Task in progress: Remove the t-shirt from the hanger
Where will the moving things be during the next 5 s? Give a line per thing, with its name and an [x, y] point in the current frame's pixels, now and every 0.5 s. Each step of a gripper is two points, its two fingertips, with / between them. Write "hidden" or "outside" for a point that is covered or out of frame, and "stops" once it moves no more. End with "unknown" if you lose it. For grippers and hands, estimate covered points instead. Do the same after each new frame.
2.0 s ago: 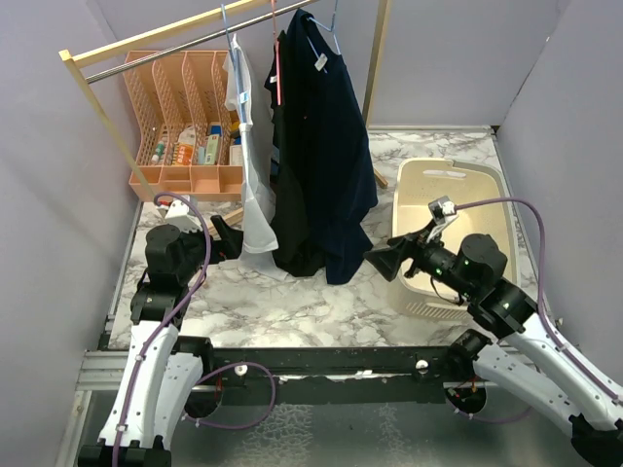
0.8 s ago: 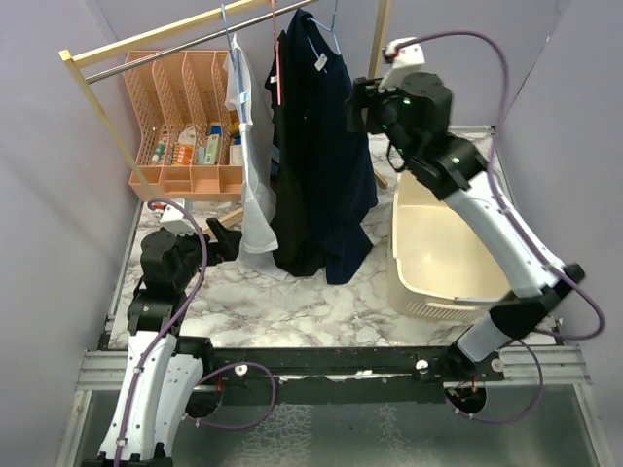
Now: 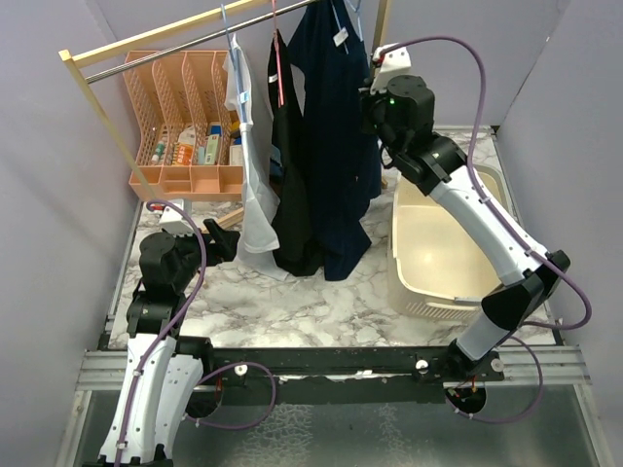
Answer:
navy t-shirt: [338, 136] [360, 162] [382, 197] [357, 269] [319, 256] [316, 253] [316, 253] [316, 252] [314, 253] [307, 257] [300, 253]
light blue wire hanger: [350, 34] [369, 76] [382, 131] [346, 233] [300, 202] [297, 196] [298, 197] [298, 199] [294, 203] [282, 212] [261, 206]
robot's left gripper: [213, 233]/[238, 231] [211, 222]/[240, 223] [240, 150]/[262, 189] [277, 157]/[275, 215] [304, 167]/[297, 211] [313, 168]/[310, 202] [299, 167]/[302, 206] [315, 164]/[315, 184] [320, 172]/[320, 173] [300, 182]/[300, 182] [279, 173]/[280, 174]
robot's right gripper: [363, 100]/[366, 99] [375, 124]/[378, 124] [418, 214]/[419, 212] [411, 297]/[411, 295] [359, 248]/[359, 246] [359, 243]/[359, 241] [376, 261]/[376, 258] [364, 252]/[364, 250] [362, 245]/[363, 236] [377, 262]/[378, 255] [386, 240]/[388, 237]

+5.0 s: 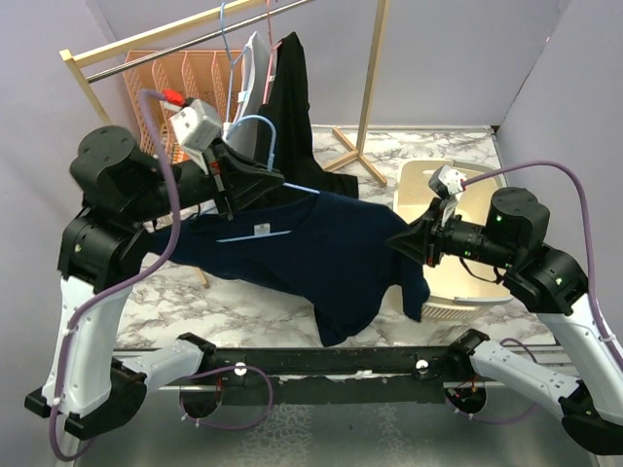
navy t-shirt: [300, 253] [295, 249] [290, 245] [282, 253] [275, 278] [268, 304] stops
light blue wire hanger: [261, 206] [243, 210] [225, 214] [219, 213] [230, 207] [241, 200] [288, 229] [289, 241] [314, 222] [346, 196] [378, 153]
robot's left gripper: [280, 173]/[281, 174] [245, 179]/[245, 179] [222, 196]/[223, 196] [222, 193]/[222, 194] [186, 187]/[187, 188] [217, 179]/[218, 180] [303, 204]/[303, 204] [304, 225]/[304, 226] [304, 222]/[304, 223] [288, 209]/[293, 247] [217, 204]/[245, 238]
robot's right gripper: [386, 241]/[388, 237] [410, 211]/[412, 210] [448, 175]/[450, 175] [390, 183]/[392, 183] [366, 215]/[367, 214] [364, 233]/[371, 223] [395, 249]/[401, 228] [379, 263]/[381, 242] [373, 258]/[373, 256] [392, 256]/[393, 254] [458, 217]/[459, 216]

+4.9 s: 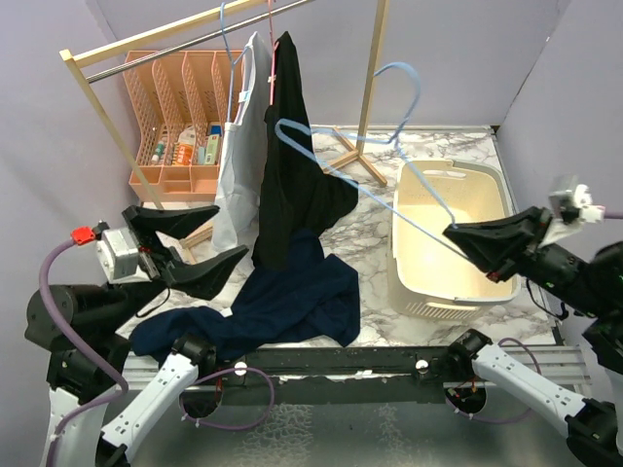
navy t-shirt: [272, 305] [272, 305] [272, 305] [272, 305] [272, 305] [272, 305] [272, 305] [272, 305] [272, 305] [286, 297] [322, 260]
light blue wire hanger: [382, 161] [362, 123] [345, 81] [345, 57] [344, 44] stops
black printed t-shirt: [296, 170] [296, 170] [296, 170] [296, 170] [296, 170] [296, 170] [296, 170] [296, 170] [296, 170] [296, 168] [299, 157]
robot's left gripper: [222, 206]/[248, 242] [217, 220]/[245, 231] [201, 238]/[227, 248] [202, 236]/[229, 243] [185, 238]/[212, 239] [190, 237]/[217, 237] stops
robot's right gripper: [444, 225]/[446, 223] [449, 160]/[451, 159] [377, 129]/[379, 129] [368, 95]/[370, 94] [354, 109]/[375, 105] [359, 187]/[386, 166] [311, 310]/[329, 285] [276, 336]/[287, 301] [267, 330]/[279, 296] [304, 306]/[305, 304] [334, 225]/[337, 224]

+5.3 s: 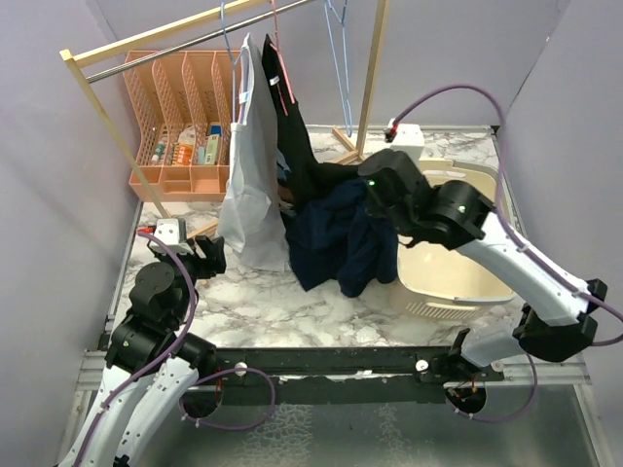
navy t-shirt: [344, 236] [408, 201] [472, 166] [465, 196] [440, 244] [441, 249] stops
black printed t-shirt: [300, 151] [308, 153] [317, 155] [316, 161] [313, 167] stops
robot's right gripper: [373, 191]/[375, 191] [434, 132]/[437, 133] [521, 105]/[524, 106] [501, 145]/[503, 147] [439, 191]/[461, 198] [411, 187]/[438, 189] [396, 189]/[399, 188] [363, 131]/[381, 117] [317, 114]/[337, 104] [311, 120]/[331, 111] [306, 128]/[315, 123]

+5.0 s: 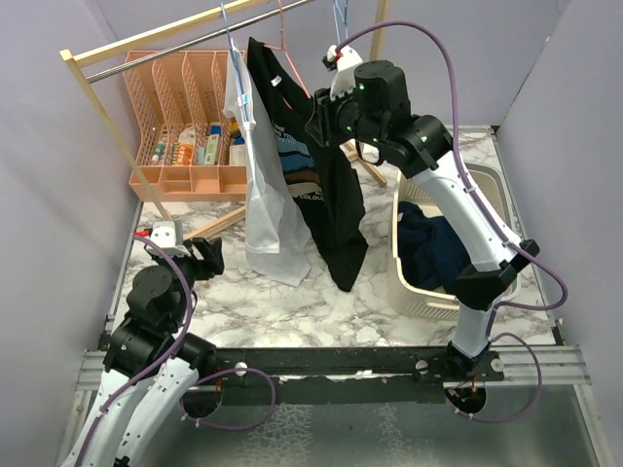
black printed t-shirt: [312, 167] [309, 164] [308, 156] [310, 147] [343, 195] [351, 247] [339, 267] [320, 272] [312, 272] [296, 273] [273, 277]
pink wire hanger: [287, 73] [284, 72] [290, 66] [311, 64] [347, 138] [352, 210] [336, 239] [314, 247] [294, 242] [276, 241] [246, 241]
robot's left gripper: [193, 239]/[219, 237] [192, 239]/[219, 237] [192, 239]/[219, 237] [192, 239]/[219, 237] [201, 236]/[229, 238] [239, 194]/[265, 222] [283, 201]/[293, 237] [306, 205]/[306, 237] [315, 210]/[313, 231] [305, 211]/[305, 212] [275, 211]/[275, 211]
robot's right gripper: [306, 128]/[314, 124] [307, 126]/[308, 126] [311, 121]/[313, 120] [330, 125]/[332, 124] [379, 198]/[381, 197] [404, 269]/[405, 268] [398, 303]/[398, 301] [374, 288]/[374, 286] [355, 276]/[355, 274] [351, 271]/[352, 255] [365, 256]/[365, 255]

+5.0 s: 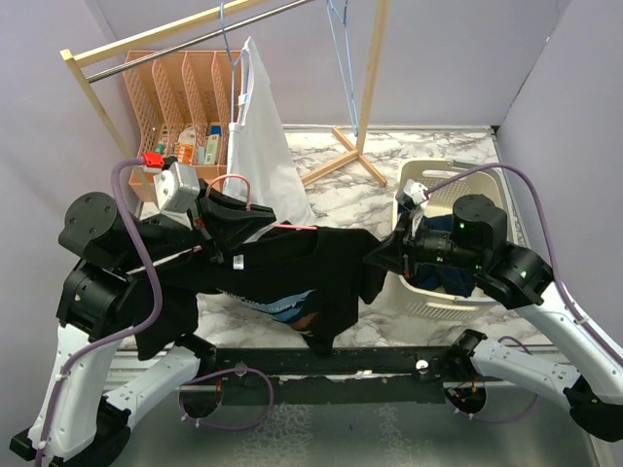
black printed t-shirt: [273, 277] [282, 274] [273, 282] [267, 291] [271, 297] [269, 298] stops
pink wire hanger: [245, 241] [240, 244] [244, 247] [259, 253] [274, 262] [307, 244] [339, 225] [361, 200] [324, 113] [313, 66] [306, 56]
robot's left gripper: [275, 211]/[275, 211] [266, 217]/[267, 218] [259, 218]/[259, 219] [291, 221]/[291, 222] [304, 234]/[304, 234] [305, 216]/[307, 232] [270, 202]/[289, 231] [240, 218]/[264, 240] [221, 237]/[247, 253] [221, 242]/[246, 254] [227, 245]/[250, 256]
robot's right gripper: [365, 255]/[366, 254] [417, 217]/[418, 217] [375, 241]/[380, 238] [376, 262]/[386, 240] [358, 270]/[362, 245] [363, 271]/[364, 258] [403, 272]/[408, 260] [382, 235]/[389, 224] [339, 150]/[350, 139] [325, 110]/[337, 100] [310, 106]/[322, 96]

